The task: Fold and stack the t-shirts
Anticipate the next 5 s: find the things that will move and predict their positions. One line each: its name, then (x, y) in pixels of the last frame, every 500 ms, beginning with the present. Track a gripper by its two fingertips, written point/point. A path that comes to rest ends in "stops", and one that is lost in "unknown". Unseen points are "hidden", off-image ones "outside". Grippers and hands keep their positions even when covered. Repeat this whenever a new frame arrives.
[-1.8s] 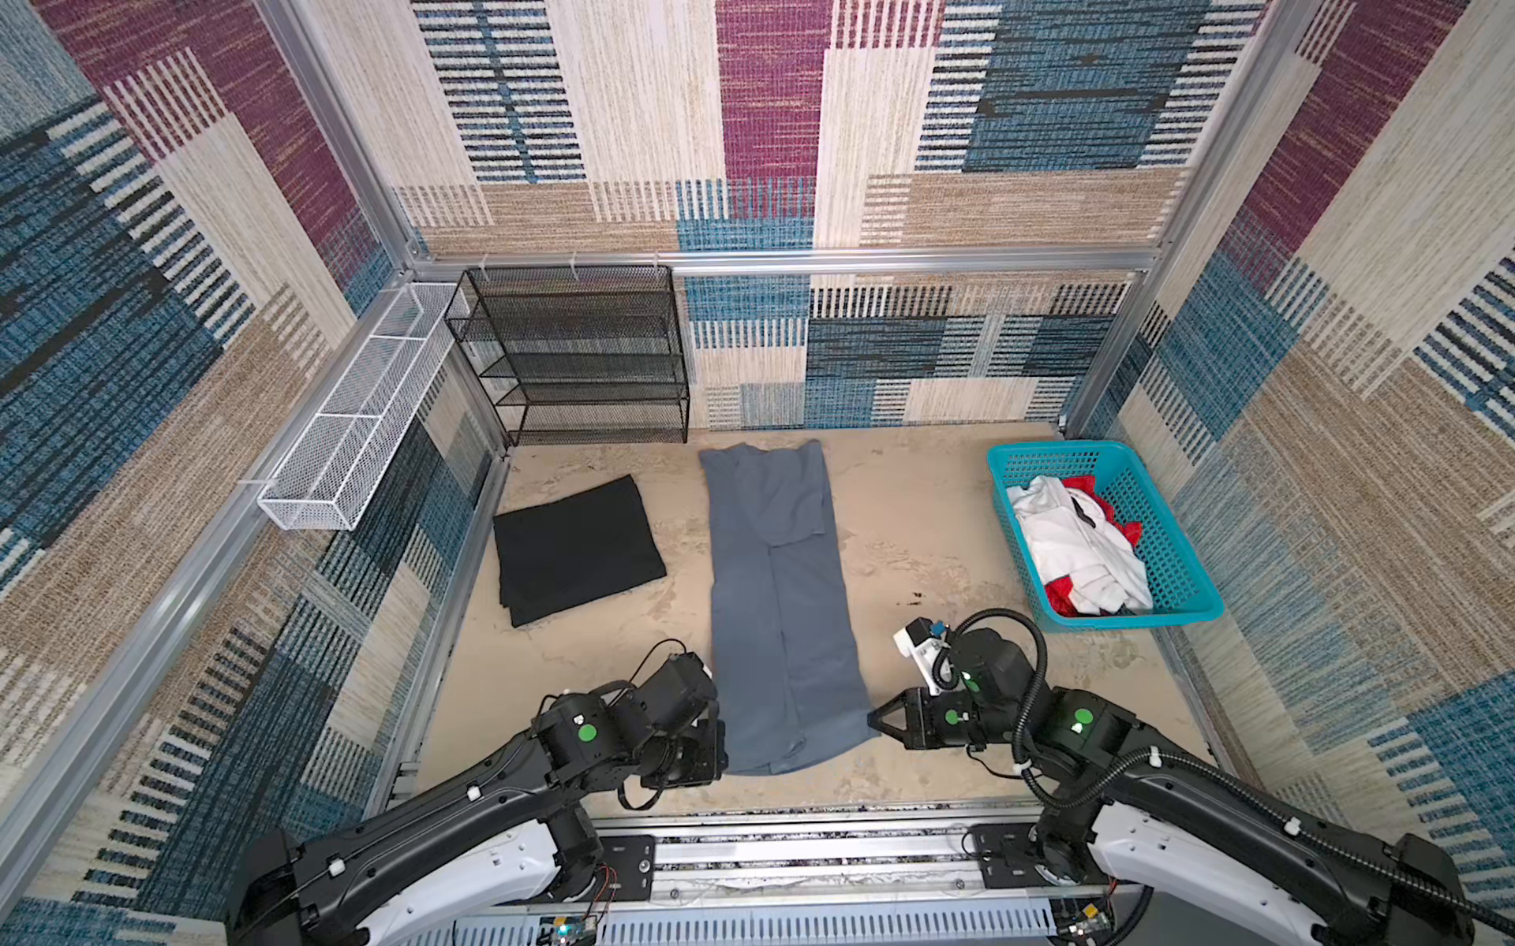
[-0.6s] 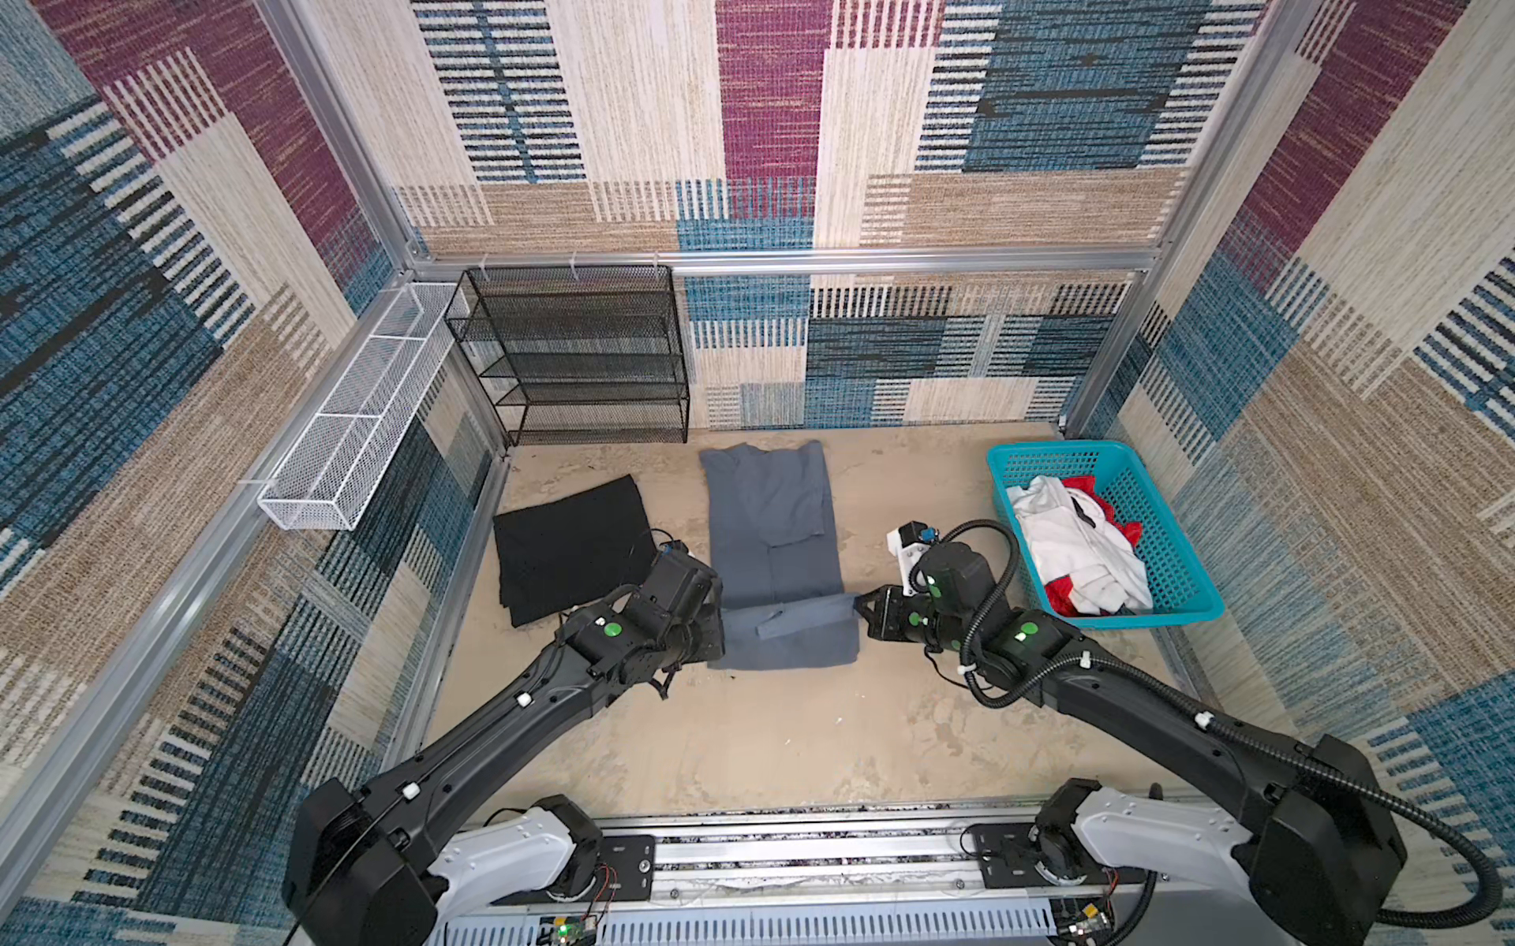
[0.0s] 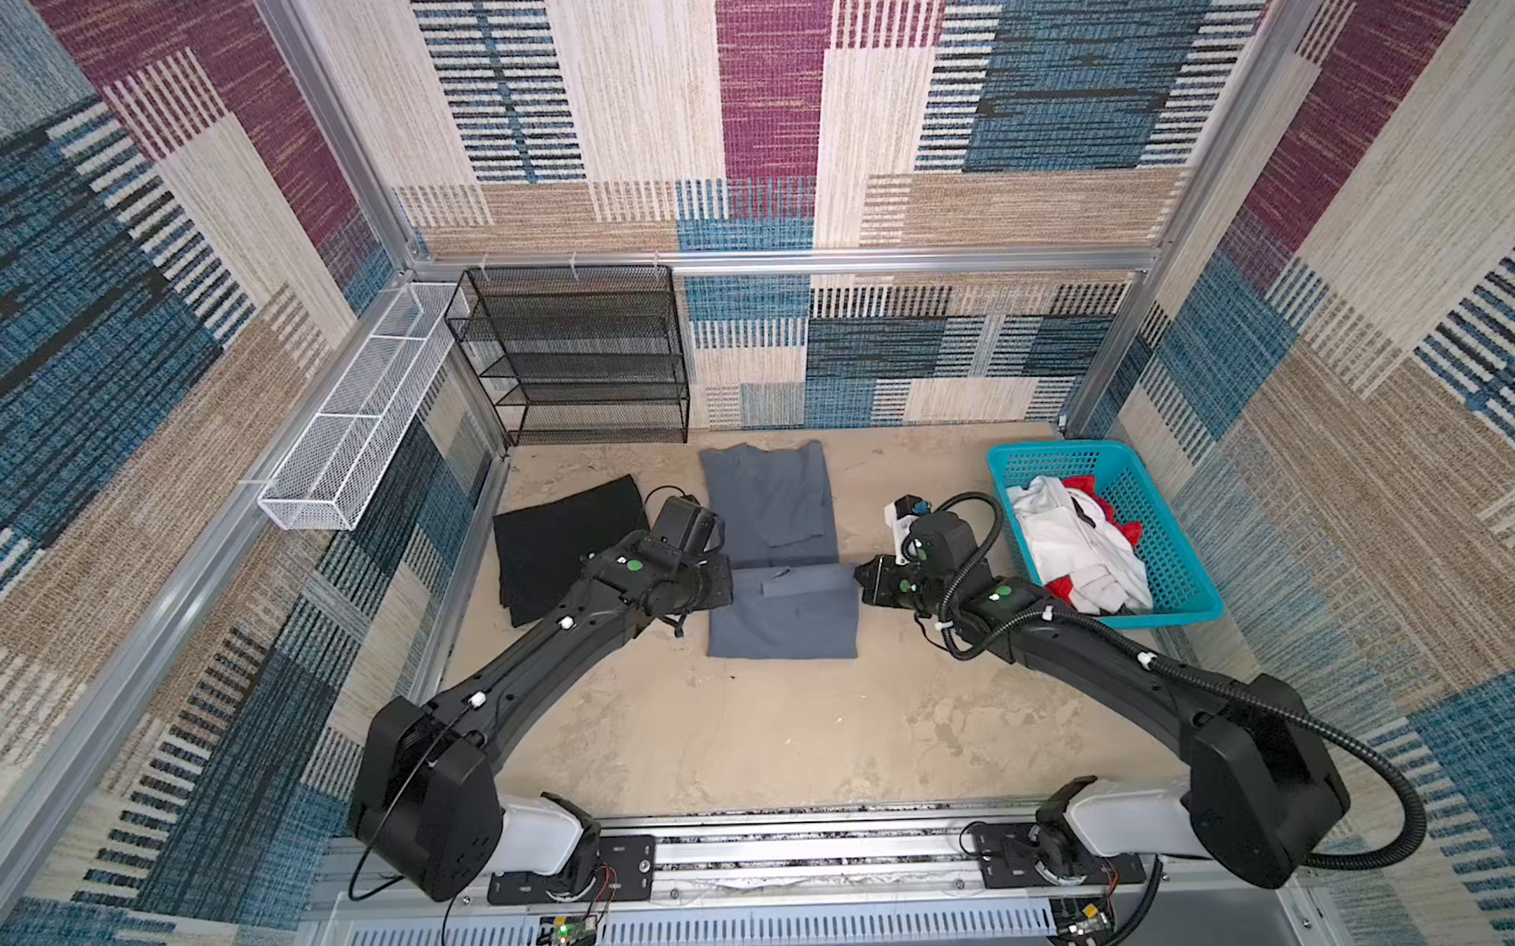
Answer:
left gripper: (731, 575)/(731, 582) (736, 561)/(736, 568) (734, 563)/(734, 572) (725, 558)/(725, 570) (755, 561)/(753, 573) (761, 560)/(758, 572) (738, 551)/(737, 562) (731, 545)/(731, 554) (724, 549)/(724, 558) (715, 544)/(715, 556) (741, 610)/(741, 622)
right gripper: (855, 570)/(855, 577) (845, 558)/(845, 565) (836, 560)/(836, 567) (831, 556)/(831, 563) (822, 598)/(824, 605) (820, 625)/(821, 632) (819, 595)/(819, 602) (811, 548)/(812, 555) (817, 542)/(817, 549) (838, 549)/(838, 556) (836, 603)/(836, 610)

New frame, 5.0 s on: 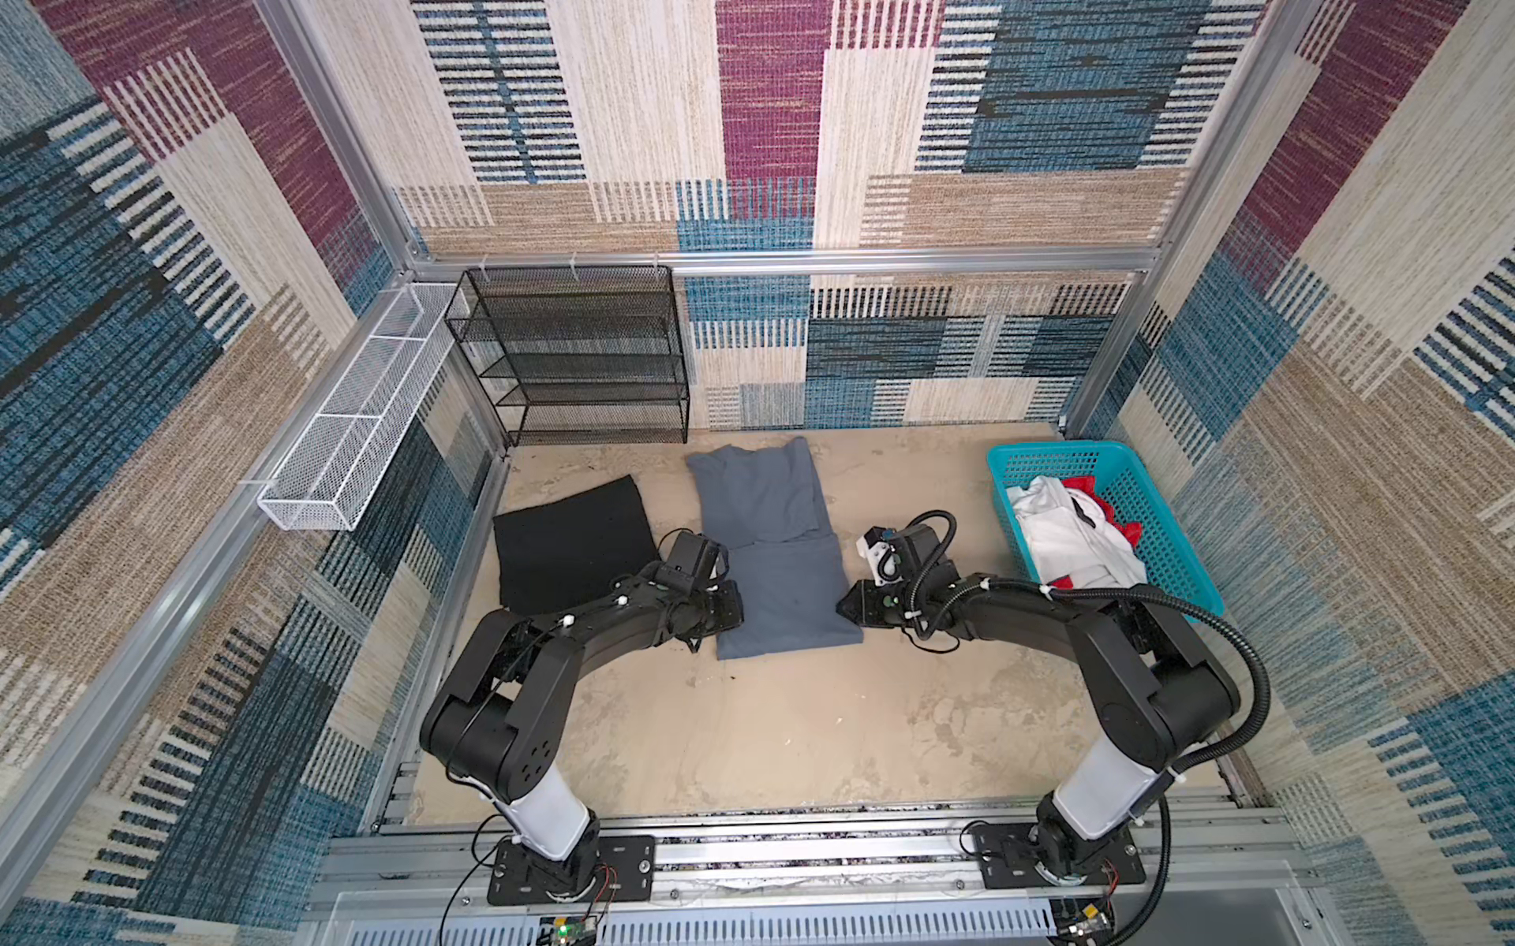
grey-blue t-shirt: (772, 549) (772, 549) (765, 559) (760, 563) (760, 564) (760, 567) (761, 571) (769, 579) (769, 581) (769, 582) (773, 594)
left gripper: (741, 610)/(741, 622) (734, 624)/(734, 636) (751, 640)/(751, 651) (781, 650)/(779, 660) (752, 659)/(750, 668) (722, 671)/(721, 681) (705, 687)/(705, 696) (727, 686)/(724, 695) (730, 682)/(728, 692) (727, 685)/(724, 694) (724, 697)/(723, 706)
right gripper: (836, 603)/(836, 610) (845, 615)/(845, 622) (813, 625)/(813, 632) (798, 650)/(800, 657) (799, 656)/(802, 663) (802, 660)/(805, 668) (811, 668)/(813, 675) (836, 673)/(838, 680) (842, 668)/(844, 675) (843, 666)/(846, 673) (847, 682)/(850, 689)

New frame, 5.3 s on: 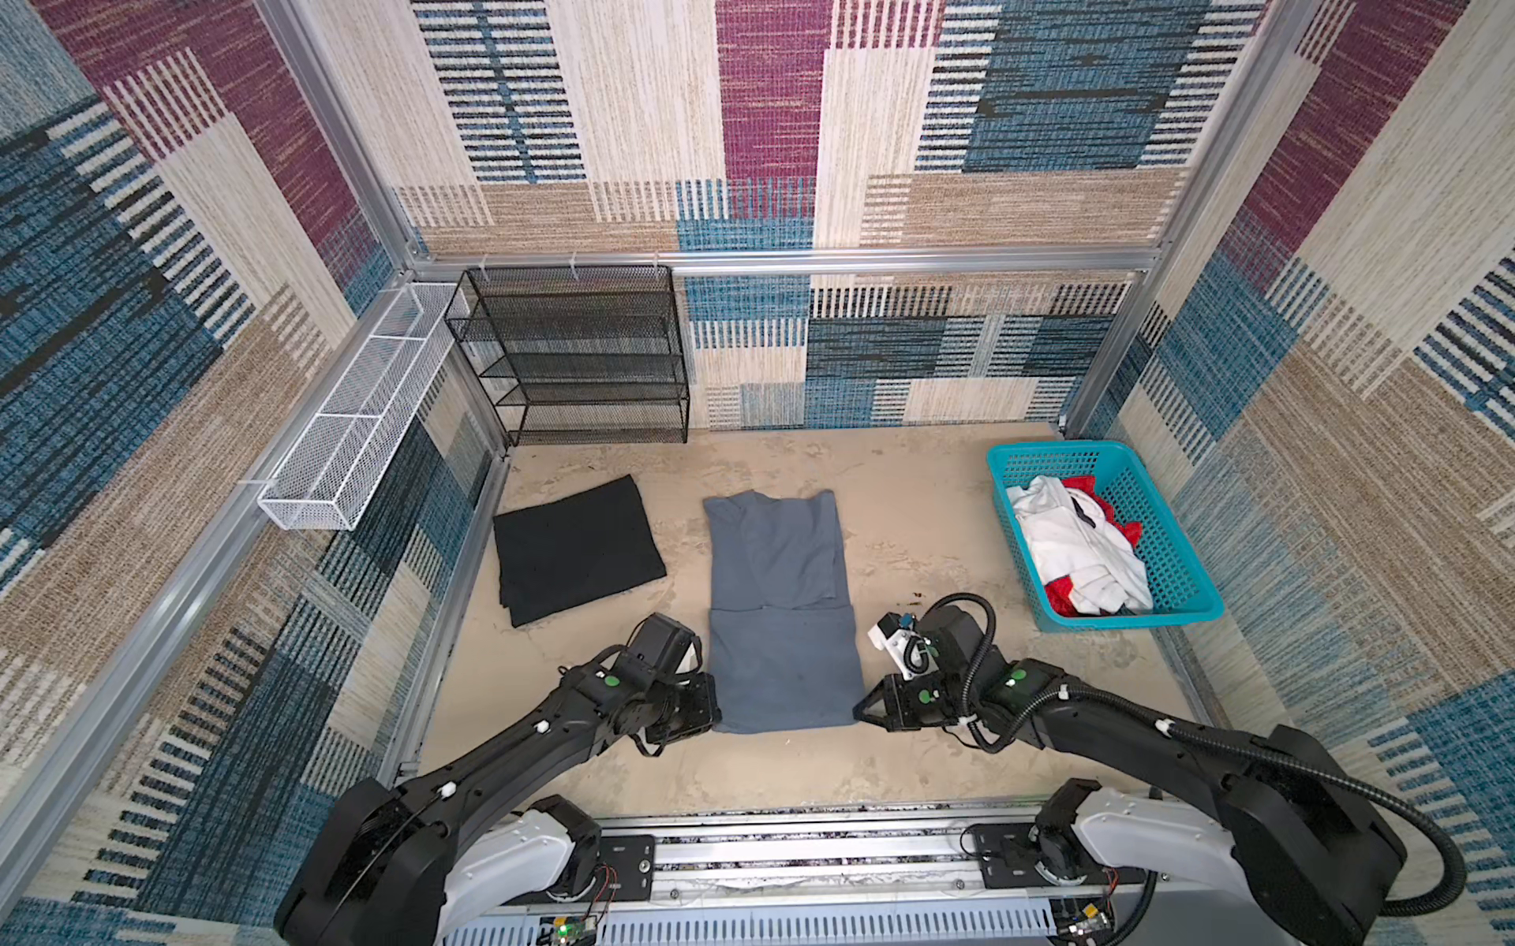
grey-blue t-shirt: (781, 615) (774, 627) (771, 601) (769, 587) (767, 581) (766, 577) (765, 576) (766, 569) stops
left gripper: (720, 714)/(720, 721) (715, 705)/(715, 712) (714, 620)/(714, 627) (714, 547)/(714, 554) (718, 521)/(718, 528) (720, 515)/(720, 522) (721, 511)/(721, 518) (714, 507)/(714, 514) (705, 512)/(705, 521) (708, 512)/(708, 522) (724, 495)/(723, 507)
right gripper: (852, 707)/(855, 714) (855, 686)/(857, 693) (842, 604)/(843, 611) (831, 546)/(831, 553) (822, 530)/(825, 537) (819, 522)/(821, 529) (820, 519)/(822, 526) (820, 514)/(822, 521) (816, 511)/(818, 519) (813, 506)/(815, 513) (804, 492)/(807, 499)

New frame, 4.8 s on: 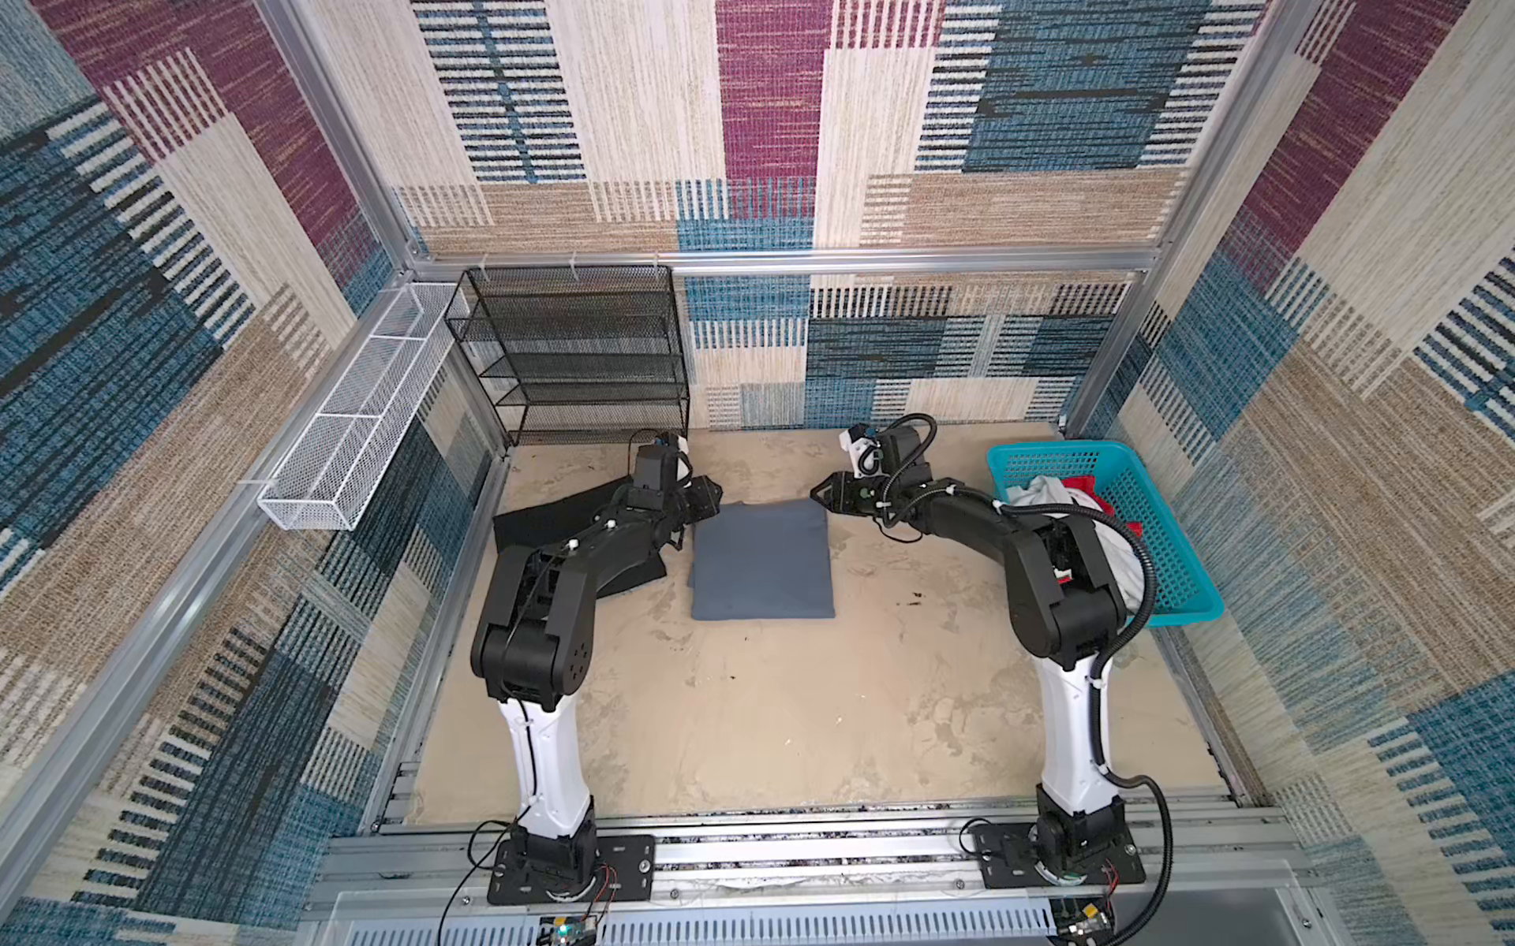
left gripper: (720, 492)/(720, 504) (730, 501)/(729, 511) (735, 506)/(732, 516) (748, 508)/(746, 517) (743, 516)/(741, 525) (731, 513)/(729, 523) (740, 542)/(737, 552) (729, 550)/(728, 560) (743, 572)/(741, 581) (735, 590)/(733, 600) (772, 594)/(770, 604)
right gripper: (810, 490)/(812, 497) (796, 495)/(799, 503) (787, 499)/(789, 506) (767, 494)/(769, 501) (753, 499)/(755, 506) (805, 504)/(807, 511) (771, 520)/(774, 528) (816, 545)/(819, 552) (785, 559)/(787, 566) (808, 581)/(810, 588) (808, 600)/(810, 607)

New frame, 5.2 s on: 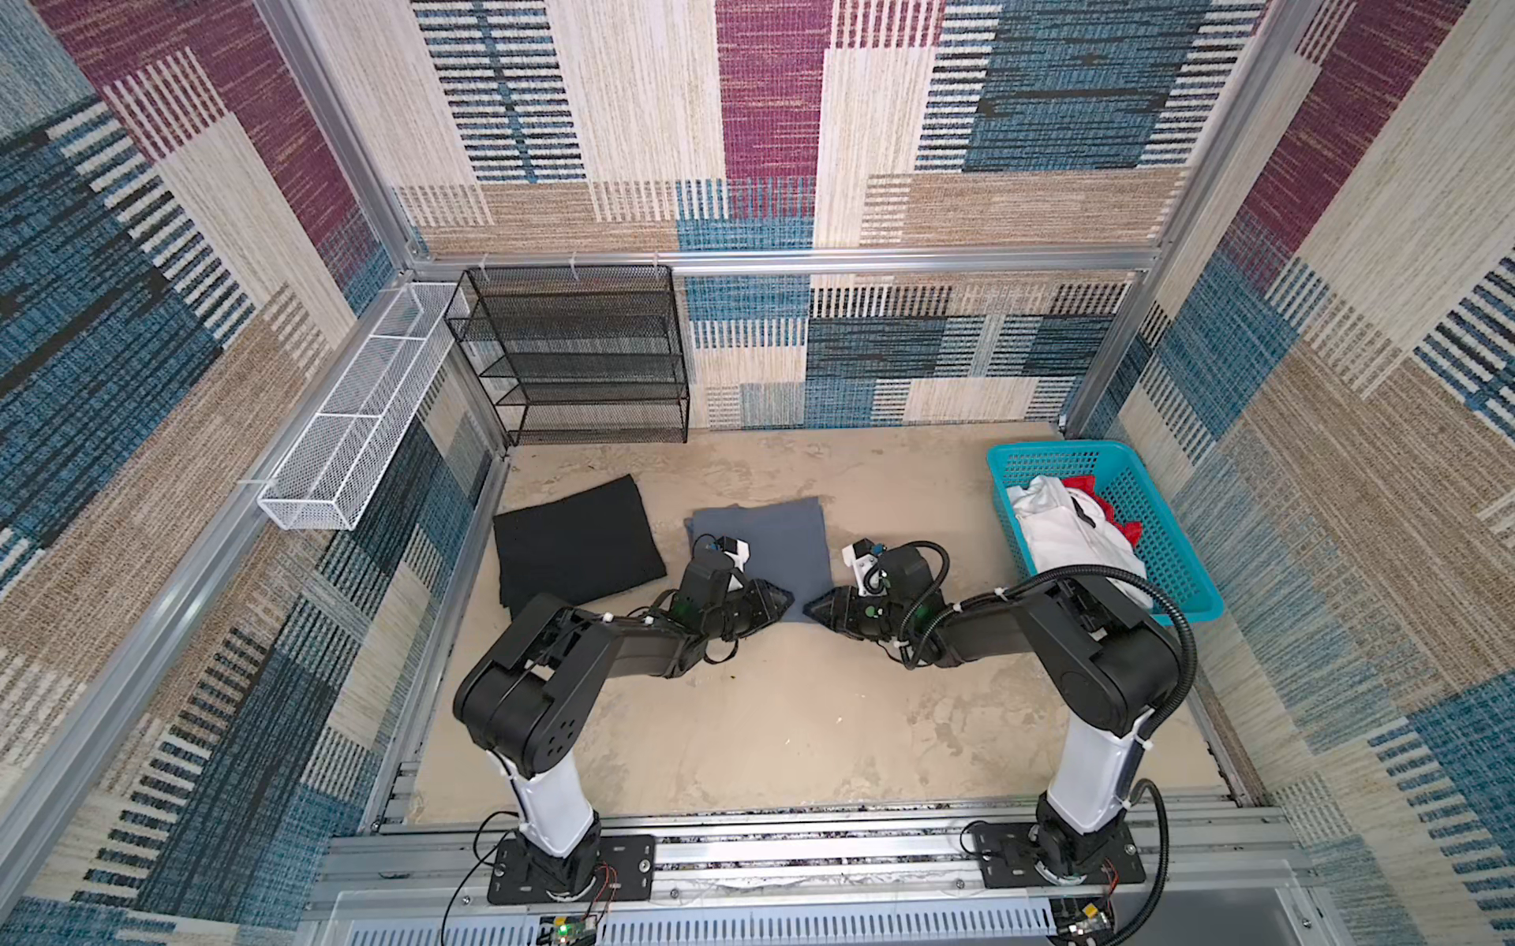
grey-blue t-shirt: (760, 563) (760, 563) (760, 563) (762, 563) (762, 563) (762, 563) (739, 555) (708, 544) (674, 532) (641, 520) (623, 514)
left gripper: (793, 594)/(791, 603) (765, 603)/(762, 613) (719, 592)/(716, 602) (714, 549)/(712, 559) (713, 551)/(711, 560) (717, 549)/(714, 556) (703, 520)/(701, 529) (684, 489)/(681, 498) (660, 472)/(656, 481) (637, 459)/(632, 466) (619, 453)/(614, 460)
right gripper: (802, 605)/(805, 613) (802, 605)/(805, 613) (803, 596)/(806, 603) (797, 552)/(799, 559) (793, 535)/(795, 542) (793, 537)/(795, 544) (783, 544)/(786, 551) (774, 553)/(776, 560) (774, 561)/(774, 568) (770, 565)/(772, 572) (758, 569)/(758, 576)

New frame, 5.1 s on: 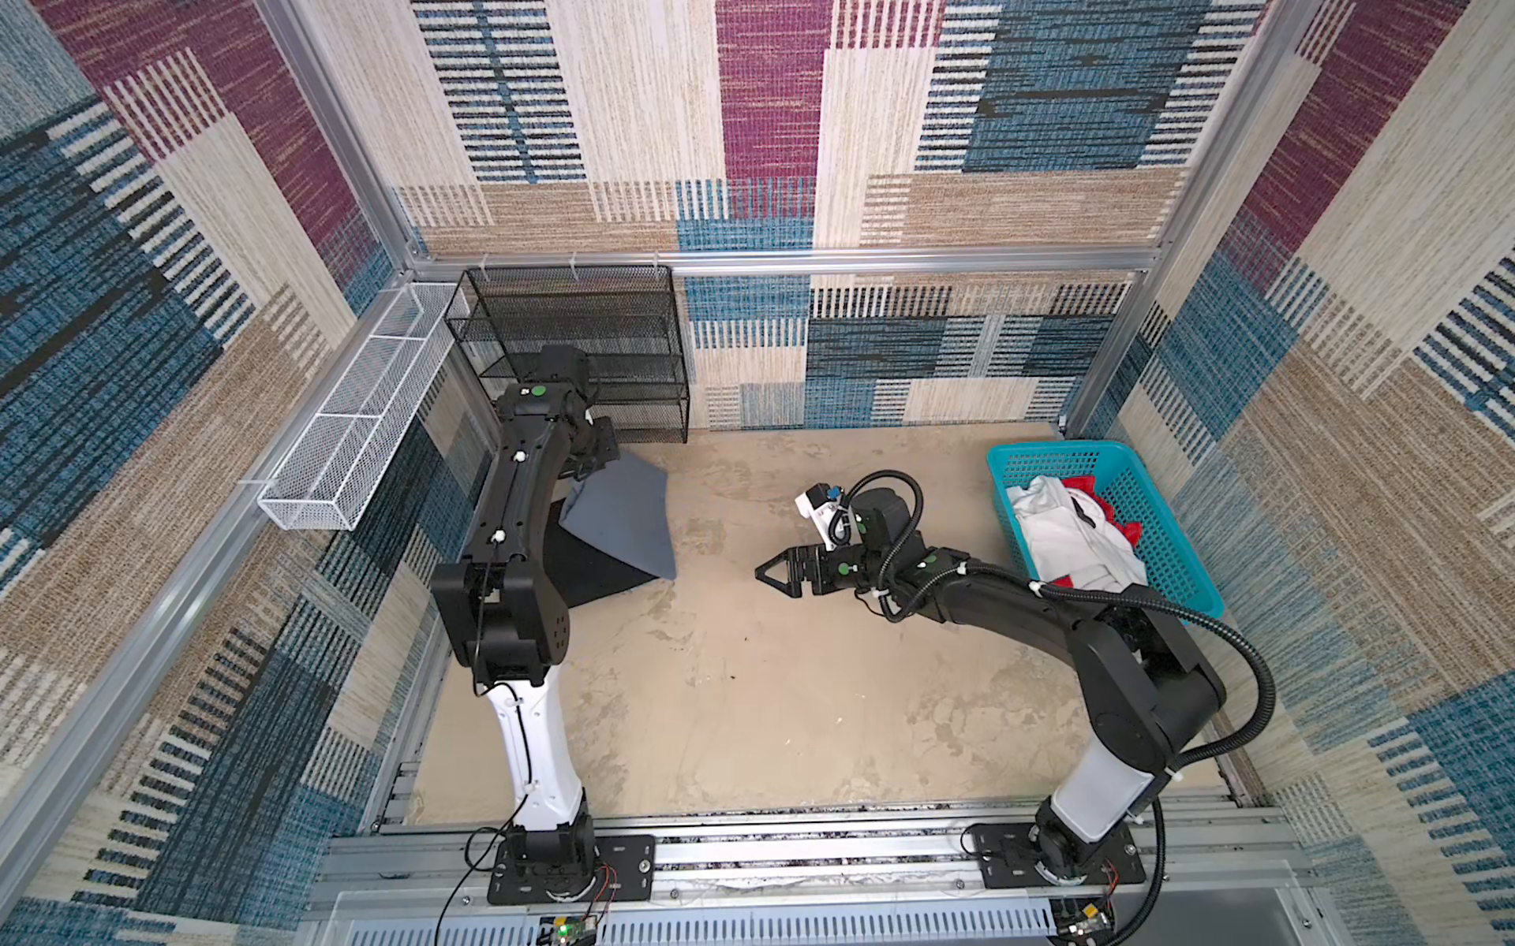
grey-blue t-shirt: (620, 513) (613, 513) (605, 523) (596, 528) (589, 531) (583, 543) stops
left gripper: (615, 452)/(611, 459) (604, 454)/(599, 461) (582, 477)/(578, 484) (567, 491)/(562, 498) (557, 503)/(552, 510) (561, 530)/(556, 540) (551, 521)/(545, 534) (545, 503)/(538, 517) (566, 485)/(560, 500) (597, 472)/(592, 486) (637, 475)/(632, 490)
right gripper: (755, 570)/(755, 577) (753, 572)/(755, 579) (745, 578)/(747, 585) (741, 583)/(743, 590) (739, 594)/(741, 601) (741, 611)/(743, 618) (735, 616)/(738, 623) stops

